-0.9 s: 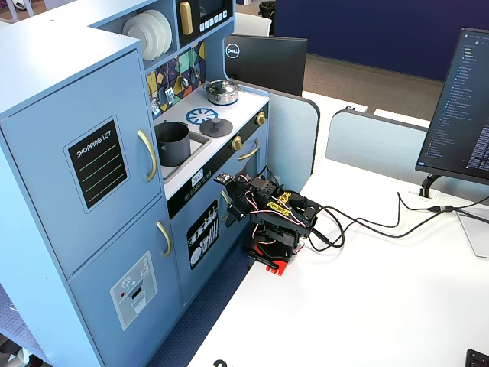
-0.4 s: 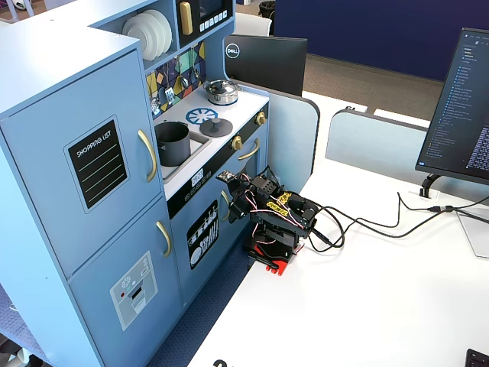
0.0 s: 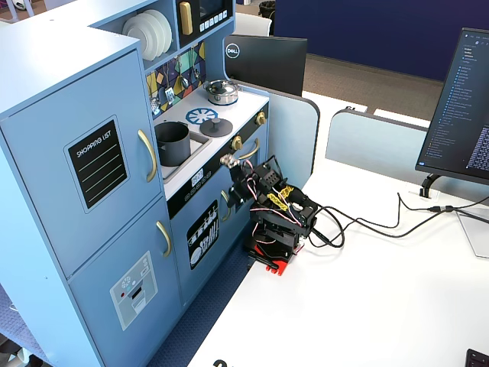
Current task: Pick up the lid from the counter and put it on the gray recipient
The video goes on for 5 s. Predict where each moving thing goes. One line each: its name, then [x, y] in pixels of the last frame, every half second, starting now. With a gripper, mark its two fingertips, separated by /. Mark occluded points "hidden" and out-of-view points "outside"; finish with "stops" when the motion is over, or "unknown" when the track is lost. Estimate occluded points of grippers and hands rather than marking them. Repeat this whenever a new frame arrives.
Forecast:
gray pot lid: [216, 127] [216, 127] [216, 127] [216, 127] [216, 127] [216, 127] [216, 127] [214, 124] [204, 112] [189, 117] [176, 126]
black robot gripper: [228, 207]/[229, 206] [215, 148]/[218, 147] [218, 128]/[220, 127] [218, 131]/[227, 128] [211, 128]/[222, 125] [204, 126]/[216, 122] [208, 124]/[216, 121] [209, 121]/[214, 118] [198, 109]/[205, 106] [183, 113]/[188, 111] [168, 124]/[173, 121]

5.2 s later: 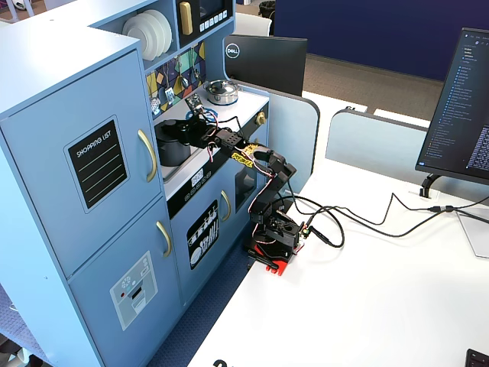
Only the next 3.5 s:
black robot gripper: [163, 128]/[167, 125] [161, 130]/[166, 124] [158, 132]/[166, 123] [159, 132]/[171, 122] [197, 145]/[207, 139] [218, 188]/[221, 186] [223, 219]/[224, 218] [227, 226]/[228, 225]

